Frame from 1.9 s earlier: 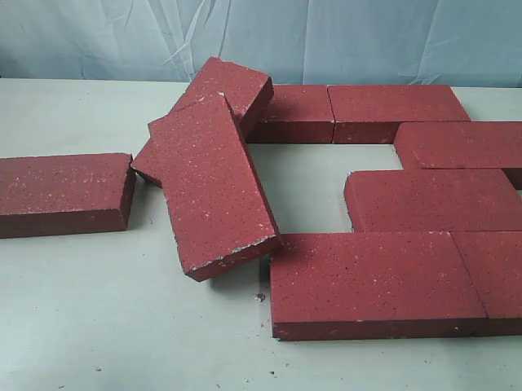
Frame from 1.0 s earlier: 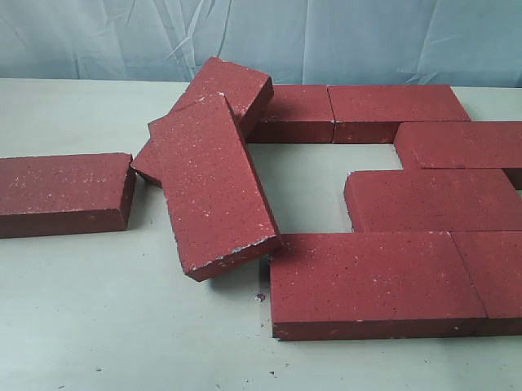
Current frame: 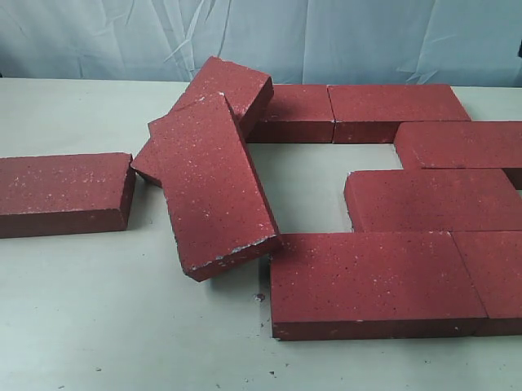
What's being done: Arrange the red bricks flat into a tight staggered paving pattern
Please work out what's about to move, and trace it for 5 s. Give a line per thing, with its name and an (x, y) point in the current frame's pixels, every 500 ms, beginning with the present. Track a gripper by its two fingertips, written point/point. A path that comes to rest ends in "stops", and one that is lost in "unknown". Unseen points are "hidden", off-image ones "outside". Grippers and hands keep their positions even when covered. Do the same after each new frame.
robot's left gripper: outside outside (4, 169)/(5, 169) (70, 208)/(70, 208) (126, 222)/(126, 222) (162, 230)/(162, 230) (166, 228)/(166, 228) (186, 234)/(186, 234) (162, 228)/(162, 228) (113, 96)/(114, 96) (134, 118)/(135, 118)
robot's right gripper: outside (516, 70)/(516, 70) (429, 99)/(429, 99) (339, 129)/(339, 129) (305, 148)/(305, 148) (297, 149)/(297, 149) (263, 164)/(263, 164) (257, 157)/(257, 157) (288, 107)/(288, 107) (289, 209)/(289, 209) (277, 255)/(277, 255)

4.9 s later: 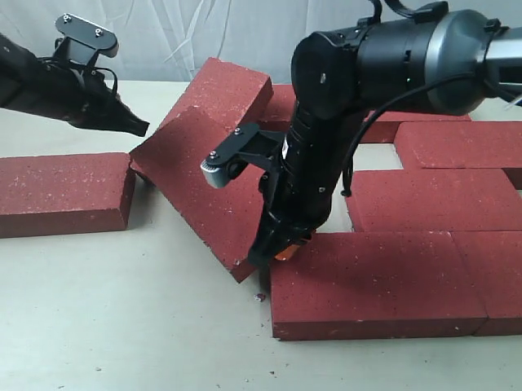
red brick: (220, 194) (219, 188) (219, 173) (247, 153) (290, 145) (287, 146) (247, 155) (230, 173) (231, 187) (236, 191) (236, 191)
red brick: (206, 124) (206, 124) (206, 127) (206, 130) (206, 130) (204, 124) (201, 119) (199, 128) stops
robot's left gripper: (130, 114)/(130, 114) (151, 131)/(151, 132) (153, 124)/(153, 124) (153, 151)/(153, 151) (212, 157)/(212, 158) (218, 165)/(218, 165) (166, 156)/(166, 156) (141, 192)/(141, 192) (149, 187)/(149, 187) (146, 175)/(146, 175) (84, 111)/(84, 112)
robot's right gripper: (277, 254)/(277, 254) (273, 247)/(273, 247) (287, 225)/(287, 225) (330, 148)/(330, 148) (389, 132)/(389, 132) (380, 138)/(380, 138) (319, 152)/(319, 152) (314, 155)/(314, 155) (316, 178)/(316, 178) (319, 157)/(319, 157) (320, 93)/(320, 93)

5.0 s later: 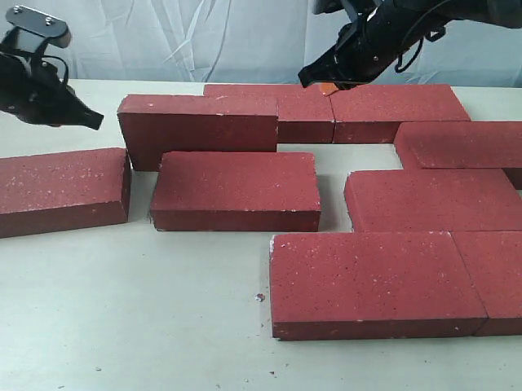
red brick: (236, 191) (236, 191) (229, 197) (224, 200) (225, 201) (229, 201) (233, 200) (244, 198) (256, 199) stops
red brick: (198, 132) (198, 132) (168, 128) (146, 126) (141, 128) (141, 131) (142, 131) (143, 130) (142, 135) stops
red brick: (59, 192) (59, 192) (48, 189) (40, 186) stops
robot's left gripper: (84, 111)/(84, 112) (52, 105)/(53, 105) (51, 104)/(52, 104) (51, 103)/(51, 104) (50, 99)/(51, 100) (76, 160)/(77, 160) (118, 212)/(119, 212) (162, 209)/(162, 209) (174, 209)/(174, 209) (119, 99)/(123, 103) (99, 90)/(108, 150)
robot's right gripper: (320, 93)/(320, 93) (282, 117)/(282, 117) (242, 116)/(242, 116) (214, 114)/(214, 114) (198, 106)/(198, 106) (295, 120)/(295, 120) (299, 176)/(299, 176) (286, 199)/(286, 199) (295, 153)/(295, 153) (294, 147)/(294, 147) (293, 146)/(293, 146)

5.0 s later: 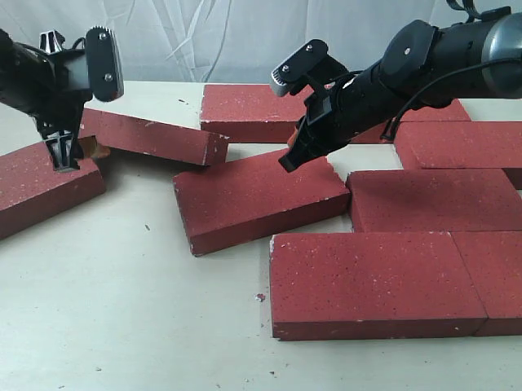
red brick: (142, 137) (142, 137) (142, 137) (139, 97) (133, 73) (79, 197) (86, 222) (91, 235) (93, 267) stops
robot's left gripper: (99, 90)/(108, 150) (133, 103)/(137, 170) (143, 108)/(147, 170) (141, 83)/(143, 123) (96, 38)/(103, 93) (49, 155)/(40, 210) (55, 184)/(46, 239) (77, 169)/(65, 253) outside (64, 109)/(64, 109) (123, 102)/(124, 102)
robot's right gripper: (293, 146)/(293, 146) (293, 145)/(293, 145) (293, 145)/(293, 145) (293, 144)/(293, 144) (294, 141)/(294, 141) (293, 141)/(293, 141) (293, 148)/(293, 148) (294, 153)/(294, 153) (294, 152)/(294, 152) (291, 160)/(291, 160) (320, 153)/(320, 153)

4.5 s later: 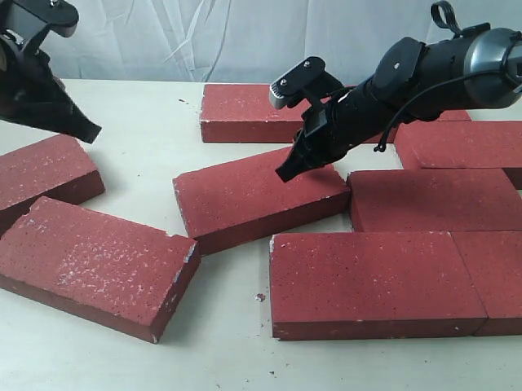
red brick: (259, 200) (259, 200) (259, 200) (259, 198) (255, 193) (251, 190) (251, 190) (260, 185) (259, 172) (262, 168) (267, 166)
robot's left gripper: (64, 109)/(64, 109) (123, 102)/(124, 102) (142, 166)/(143, 166) (166, 184)/(167, 184) (175, 189)/(175, 189) (179, 159)/(179, 160) (156, 197)/(156, 197) (176, 191)/(177, 191) (179, 165)/(180, 165) (190, 136)/(190, 136) (182, 179)/(183, 179)
robot's right gripper: (291, 160)/(291, 160) (320, 153)/(320, 153) (324, 161)/(324, 161) (296, 216)/(296, 216) (297, 216)/(297, 216) (288, 191)/(288, 191) (290, 215)/(290, 215) (284, 211)/(284, 211) (277, 197)/(277, 197) (271, 197)/(271, 197) (272, 213)/(272, 213)

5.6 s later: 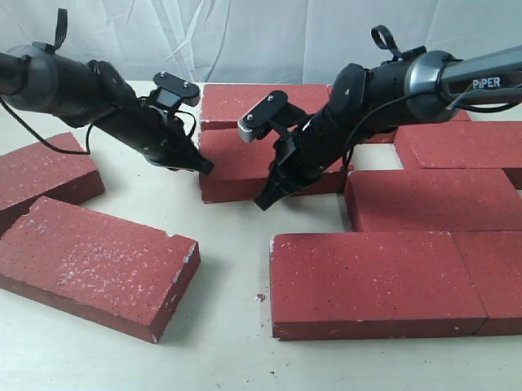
red brick: (273, 163) (275, 157) (275, 157) (287, 157) (301, 157) (312, 157) (315, 157) (317, 157) (322, 157) stops
robot's left gripper: (199, 166)/(199, 167) (200, 162)/(200, 162) (189, 157)/(189, 157) (207, 159)/(207, 159) (230, 164)/(231, 165) (240, 167)/(240, 167) (221, 160)/(222, 160) (241, 169)/(241, 170) (245, 169)/(245, 169) (229, 165)/(229, 165) (251, 149)/(251, 149)
robot's right gripper: (270, 190)/(270, 190) (270, 183)/(270, 183) (271, 197)/(271, 197) (304, 157)/(304, 157) (305, 152)/(305, 152) (301, 145)/(301, 145) (306, 156)/(306, 156) (342, 140)/(342, 140) (364, 149)/(364, 149) (373, 131)/(373, 131) (373, 132)/(373, 132)

